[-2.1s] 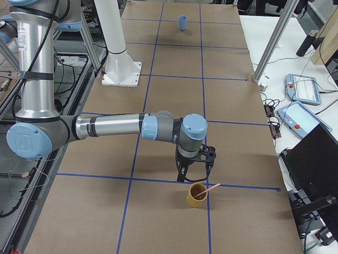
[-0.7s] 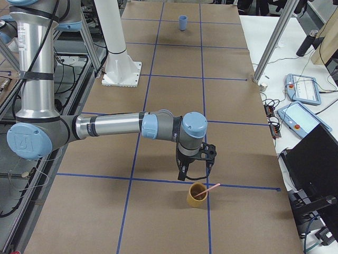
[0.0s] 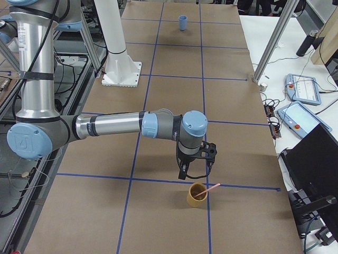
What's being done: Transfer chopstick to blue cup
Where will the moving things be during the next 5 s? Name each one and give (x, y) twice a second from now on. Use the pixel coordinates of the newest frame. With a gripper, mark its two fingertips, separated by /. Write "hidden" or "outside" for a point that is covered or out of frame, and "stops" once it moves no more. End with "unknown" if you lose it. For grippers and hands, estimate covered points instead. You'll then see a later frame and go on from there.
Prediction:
blue cup: (183, 23) (183, 23) (183, 23) (183, 23) (184, 23) (193, 27) (202, 30) (199, 45) (194, 59) (194, 64) (193, 70)
robot's left gripper: (197, 2)/(196, 6) (190, 7)/(189, 11) (185, 14)/(185, 17) (184, 17)/(183, 20) (183, 20)/(183, 21) (185, 21)/(185, 21) (200, 23)/(200, 24) (199, 41)/(199, 41) (191, 59)/(191, 59) (192, 63)/(192, 63) (191, 65)/(191, 66)
robot's right gripper: (185, 159)/(182, 177) (185, 159)/(182, 177) (185, 159)/(182, 177) (185, 159)/(181, 177) (185, 159)/(181, 177) (184, 159)/(181, 177) (185, 158)/(181, 176) (187, 154)/(184, 172) (190, 150)/(188, 168) stops

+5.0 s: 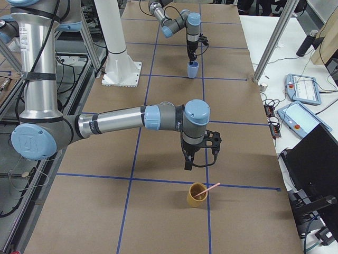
pink chopstick: (206, 191) (206, 191) (206, 191) (206, 191) (206, 191) (206, 191) (206, 191) (205, 191) (205, 191) (202, 188) (198, 185)
robot's left gripper: (191, 65)/(191, 66) (190, 62)/(193, 66) (193, 54)/(196, 60) (196, 50)/(199, 55) (197, 47)/(201, 52) stops
robot's right gripper: (190, 150)/(188, 168) (190, 150)/(188, 168) (187, 159)/(190, 178) (201, 175)/(204, 196) (210, 177)/(212, 199) (212, 175)/(213, 196) (212, 176)/(214, 194) (212, 180)/(213, 191) (211, 185)/(211, 188) (211, 186)/(212, 188) (207, 187)/(207, 189)

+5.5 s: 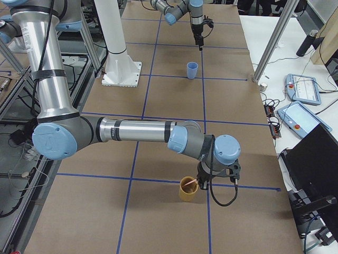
pink chopstick: (193, 182) (205, 166) (218, 150) (224, 125) (225, 93) (215, 67) (203, 54) (197, 56) (193, 58) (195, 63) (196, 67)
robot's left gripper: (197, 47)/(200, 52) (197, 47)/(200, 52) (197, 47)/(200, 52) (202, 39)/(204, 44) (211, 15)/(212, 20) (215, 1)/(215, 5) stops
robot's right gripper: (199, 178)/(199, 180) (205, 167)/(205, 169) (226, 146)/(226, 148) (238, 108)/(238, 110) (234, 82)/(234, 84) (221, 56)/(221, 58) (206, 42)/(206, 43) (197, 46)/(197, 47) (194, 51)/(194, 52) (193, 48)/(195, 55) (205, 56)/(208, 66)

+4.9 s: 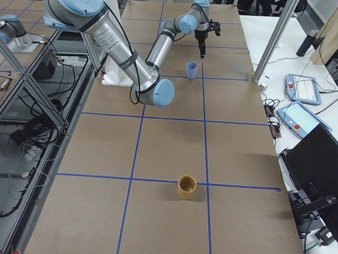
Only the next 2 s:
robot's left gripper: outside/(215, 4) outside/(212, 3) (204, 1)/(204, 6) (199, 1)/(198, 5) outside/(196, 3)
robot's right gripper: (201, 50)/(203, 60) (212, 81)/(215, 93) (204, 122)/(204, 138) (198, 150)/(197, 167) (196, 161)/(195, 179)

